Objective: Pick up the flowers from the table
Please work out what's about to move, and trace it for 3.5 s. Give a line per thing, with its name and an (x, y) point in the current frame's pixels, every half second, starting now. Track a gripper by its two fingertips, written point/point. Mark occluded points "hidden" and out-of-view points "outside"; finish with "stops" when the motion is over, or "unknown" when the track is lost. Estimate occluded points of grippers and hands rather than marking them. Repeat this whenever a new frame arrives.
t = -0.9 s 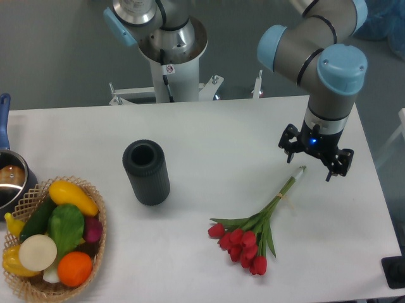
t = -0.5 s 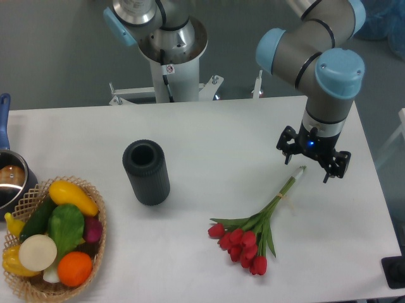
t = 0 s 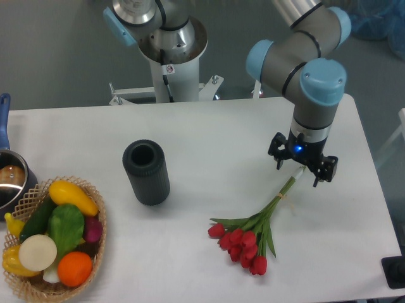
bouquet of red tulips: (256, 225) (256, 225) (256, 225) (256, 225) (254, 224) (259, 217) (274, 207) (288, 201)
gripper: (315, 183)/(282, 167) (299, 195)/(268, 179) (280, 230)/(249, 213) (266, 232)/(236, 213) (257, 232)/(237, 219) (257, 225)/(249, 221) (277, 211)/(276, 210) (294, 200)/(291, 199)

